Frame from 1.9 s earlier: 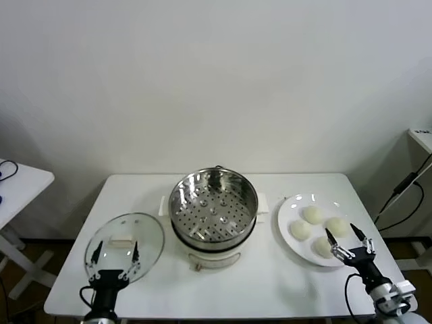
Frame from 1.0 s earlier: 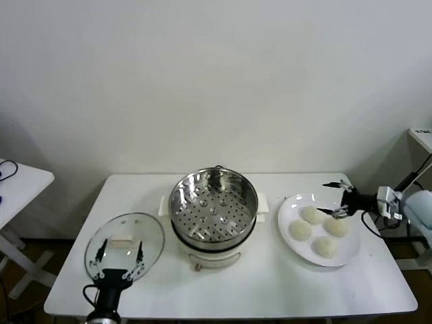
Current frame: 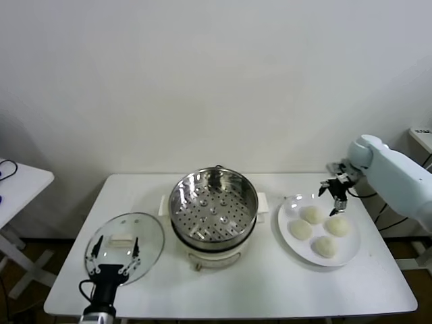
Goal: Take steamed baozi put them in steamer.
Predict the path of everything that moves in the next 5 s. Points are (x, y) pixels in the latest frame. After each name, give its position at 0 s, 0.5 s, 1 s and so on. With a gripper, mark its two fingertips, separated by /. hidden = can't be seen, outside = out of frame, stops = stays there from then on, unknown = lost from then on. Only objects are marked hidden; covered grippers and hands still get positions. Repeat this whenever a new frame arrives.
white baozi: (313, 215) (313, 215) (313, 215) (311, 212) (303, 199) (294, 187) (265, 172) (229, 172) (216, 186) (216, 190) (217, 194)
robot's right gripper: (317, 199)/(328, 219) (312, 204)/(321, 223) (308, 205)/(318, 225) (309, 207)/(318, 225) (308, 205)/(317, 222) (291, 182)/(301, 199) (248, 155)/(266, 170) (208, 175)/(231, 181) (203, 192)/(226, 195) stops

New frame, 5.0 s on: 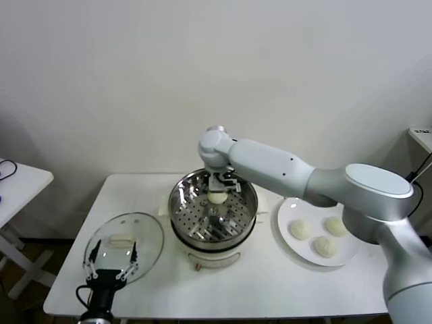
white baozi: (300, 229) (300, 229) (300, 229) (300, 229) (300, 229) (300, 229) (300, 229) (300, 229) (300, 229) (295, 212) (269, 197)
robot's right gripper: (205, 194)/(229, 195) (208, 191)/(233, 193) (238, 173)/(262, 186) (286, 176)/(302, 197) (301, 200)/(313, 222) (298, 216)/(308, 237) (295, 219)/(305, 239) (294, 221)/(304, 241) (295, 221)/(303, 240) (291, 205)/(298, 224) (266, 160)/(271, 179)

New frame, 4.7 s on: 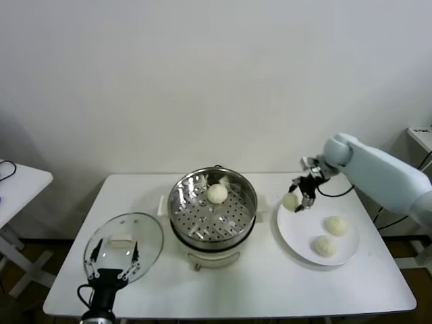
white baozi: (292, 202) (254, 193) (216, 185) (194, 196) (193, 207) (194, 211) stops
robot's right gripper: (285, 187)/(290, 205) (248, 154)/(252, 173) (204, 169)/(209, 188) (190, 193)/(196, 212) (191, 201)/(197, 220) (191, 204)/(199, 225) (192, 201)/(201, 223) (225, 179)/(237, 201) (290, 188)/(305, 211) (315, 215)/(329, 238) (322, 233)/(336, 256)

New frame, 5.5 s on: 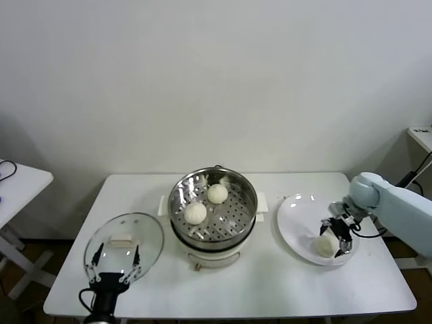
white baozi: (326, 246) (326, 246) (323, 241) (298, 202) (256, 183) (225, 203) (219, 225) (219, 230) stops
robot's right gripper: (319, 236)/(333, 259) (318, 238)/(330, 257) (315, 231)/(326, 250) (289, 184)/(304, 201) (241, 179)/(264, 189) (210, 210)/(234, 211) (205, 229)/(229, 227) (207, 234)/(231, 232) (206, 236)/(233, 233) (205, 230)/(232, 226) (220, 202)/(248, 207)

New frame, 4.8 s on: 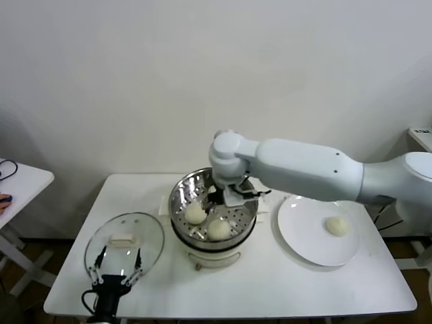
white baozi: (337, 226) (337, 226) (337, 226) (337, 226) (337, 226) (337, 226) (336, 226) (336, 222) (315, 188) (267, 160) (244, 181)
robot's left gripper: (104, 249)/(137, 250) (108, 241)/(141, 243) (109, 241)/(143, 244) (108, 241)/(142, 244) (107, 241)/(140, 244) (107, 242)/(140, 245) (107, 243)/(140, 245) (107, 243)/(140, 246) (111, 241)/(144, 243) (113, 237)/(147, 240) (117, 236)/(150, 240)
robot's right gripper: (208, 216)/(236, 214) (253, 184)/(277, 201) (309, 185)/(325, 206) (331, 205)/(344, 227) (332, 214)/(343, 235) (331, 216)/(341, 237) (330, 218)/(340, 237) (331, 215)/(340, 233) (310, 182)/(317, 200) (264, 154)/(269, 172) (234, 175)/(238, 193)

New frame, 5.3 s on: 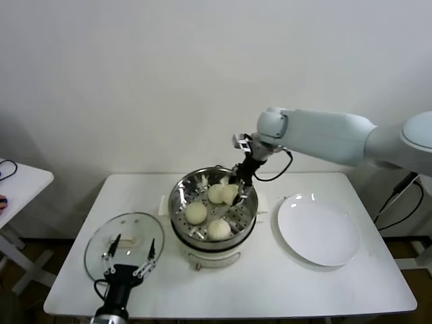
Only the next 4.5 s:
white baozi: (229, 194) (233, 204) (236, 206) stops
robot's left gripper: (118, 237)/(151, 240) (119, 236)/(151, 239) (118, 235)/(151, 238) (118, 234)/(151, 237) (118, 231)/(150, 235) (115, 224)/(148, 227) (111, 221)/(146, 225) (103, 219)/(136, 227) (113, 222)/(130, 238) (118, 228)/(125, 246)
robot's right gripper: (228, 188)/(232, 207) (230, 200)/(234, 218) (233, 201)/(238, 219) (231, 199)/(236, 219) (229, 190)/(235, 211) (242, 178)/(245, 203) (261, 169)/(254, 194) (283, 157)/(266, 178) (311, 175)/(288, 188) (324, 188)/(299, 198)

